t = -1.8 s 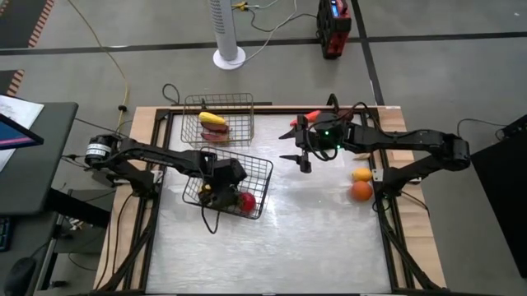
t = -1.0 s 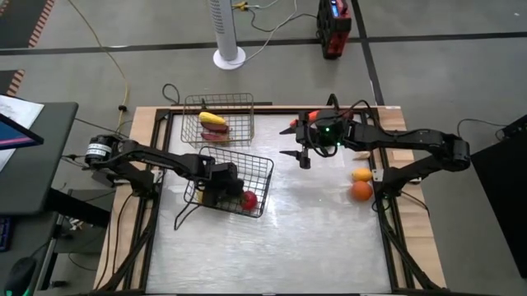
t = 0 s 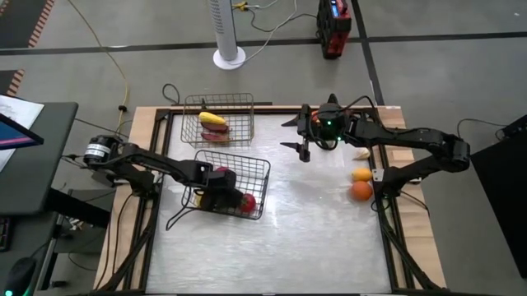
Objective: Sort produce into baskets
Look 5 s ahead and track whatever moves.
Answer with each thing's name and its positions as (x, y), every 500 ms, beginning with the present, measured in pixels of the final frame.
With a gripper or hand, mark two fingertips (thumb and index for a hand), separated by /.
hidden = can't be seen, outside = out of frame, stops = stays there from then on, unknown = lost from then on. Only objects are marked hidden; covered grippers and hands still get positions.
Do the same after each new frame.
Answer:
dark green cucumber: hidden hidden hidden (229, 169) (225, 135) (228, 123) (235, 120) stops
robot's left gripper: (236, 197)/(229, 193) (232, 192)/(231, 192) (234, 182)/(232, 182) (233, 164)/(232, 164) (214, 118)/(214, 120) (208, 109)/(209, 121) (223, 104)/(230, 117) (240, 131)/(245, 146) (235, 142)/(241, 158) (235, 152)/(239, 168) (226, 146)/(233, 161)
robot's right gripper: (280, 144)/(282, 125) (280, 144)/(282, 125) (280, 144)/(282, 125) (280, 144)/(282, 125) (279, 143)/(280, 124) (283, 137)/(286, 119) (304, 124)/(311, 111) (320, 131)/(331, 120) (319, 140)/(334, 131) (316, 146)/(331, 138) (321, 148)/(332, 141)

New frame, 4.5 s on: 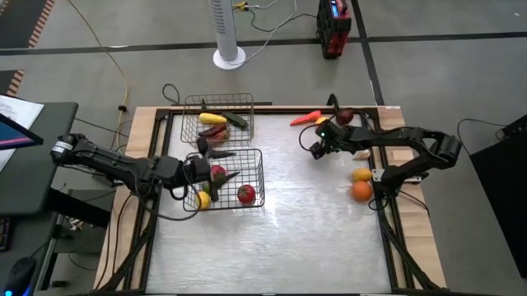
green lime: hidden hidden hidden (262, 173) (242, 179) (234, 184) stops
orange carrot: (306, 118) (306, 118) (306, 118) (306, 118) (306, 118) hidden hidden hidden (306, 117) (301, 123) (288, 123)
hand on the right: outside outside outside outside outside outside outside outside (352, 285)/(349, 259) (343, 294)/(342, 275) outside
robot's left gripper: (235, 152)/(239, 168) (226, 146)/(233, 161) (224, 152)/(230, 167) (218, 142)/(226, 155) (215, 144)/(221, 158) (213, 141)/(220, 155) (213, 141)/(220, 155) (212, 140)/(220, 155) (211, 138)/(220, 154) (210, 137)/(219, 152) (209, 135)/(218, 150)
robot's right gripper: (316, 146)/(331, 138) (321, 148)/(332, 141) (293, 158)/(300, 150) (261, 180)/(263, 166) (240, 186)/(241, 170) (269, 154)/(275, 136) (303, 127)/(312, 114) (304, 123)/(309, 109) (312, 121)/(315, 110) (309, 129)/(310, 121) (296, 127)/(298, 117)

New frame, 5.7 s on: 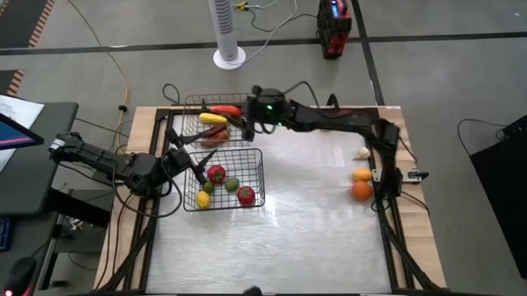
orange carrot: (224, 111) (232, 135) (235, 139) stops
yellow lemon: hidden (325, 125) (325, 125) (325, 125) (324, 125) (307, 135) (280, 150) (252, 166) (242, 173) stops
hand on the right: outside (287, 294)/(287, 279) (354, 291)/(356, 274) (356, 291)/(359, 276) (358, 290)/(363, 277) outside outside outside outside outside outside
robot's right gripper: (232, 116)/(235, 104) (250, 112)/(254, 97) (302, 118)/(309, 106) (317, 131)/(324, 117) (324, 130)/(329, 119) (303, 142)/(306, 130) (252, 183)/(249, 165) (249, 182)/(248, 159) (302, 125)/(313, 108) (332, 118)/(347, 108) (338, 128)/(351, 117)

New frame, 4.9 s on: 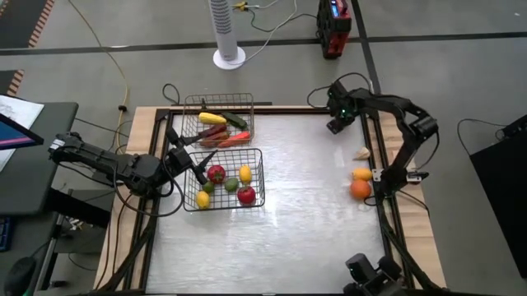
dark red apple: hidden hidden (273, 148) (254, 166) (240, 180) stops
white garlic bulb: (362, 154) (362, 154) (362, 154) hidden hidden (362, 154) (362, 154) (362, 154) (361, 153) (352, 150) hidden
robot's left gripper: (207, 134)/(217, 148) (207, 134)/(217, 148) (207, 134)/(217, 148) (207, 135)/(217, 148) (207, 136)/(217, 149) (208, 137)/(218, 151) (208, 137)/(218, 151) (209, 138)/(218, 152) (209, 138)/(218, 152) (209, 137)/(218, 152) (214, 144)/(221, 160)
robot's right gripper: (338, 128)/(352, 117) (336, 128)/(345, 117) (292, 140)/(300, 125) (247, 176)/(250, 158) (271, 162)/(275, 141) (342, 149)/(353, 133) (357, 156)/(364, 139) (365, 158)/(366, 142) (369, 160)/(369, 146) (351, 154)/(351, 143) (291, 139)/(292, 127)

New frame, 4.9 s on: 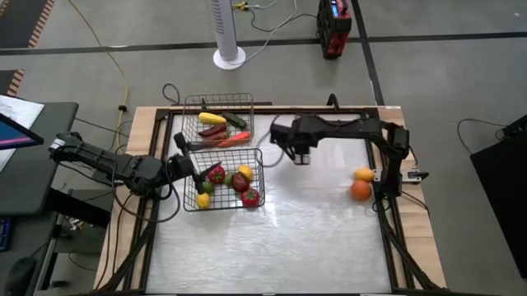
yellow-orange mango: (364, 174) (364, 174) (364, 174) (364, 174) (364, 174) (365, 174) (364, 175) (359, 174) (355, 172) stops
robot's right gripper: (304, 145)/(304, 133) (243, 127)/(245, 114) (238, 128)/(241, 114) (281, 138)/(286, 123) (340, 168)/(348, 154) (355, 178)/(363, 164) (364, 183)/(372, 168) (365, 182)/(370, 171) (345, 169)/(349, 160) (349, 171)/(356, 156) (354, 178)/(365, 163)

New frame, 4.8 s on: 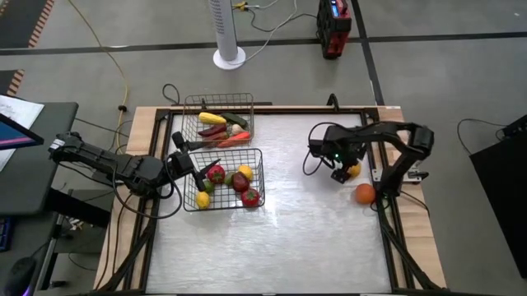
yellow-orange mango: (352, 169) (356, 169) (360, 169) hidden (253, 161) (249, 166) (251, 170) stops
robot's left gripper: (213, 142)/(220, 157) (213, 143)/(220, 158) (213, 143)/(220, 158) (208, 151)/(214, 166) (199, 142)/(206, 157) (196, 138)/(204, 152) (196, 138)/(204, 152) stops
robot's right gripper: (353, 175)/(363, 159) (354, 177)/(362, 163) (355, 172)/(361, 161) (294, 162)/(297, 148) (249, 169)/(249, 153) (242, 176)/(242, 160) (283, 181)/(285, 162) (343, 188)/(349, 169) (359, 199)/(370, 181) (361, 205)/(372, 188) (354, 203)/(362, 185)

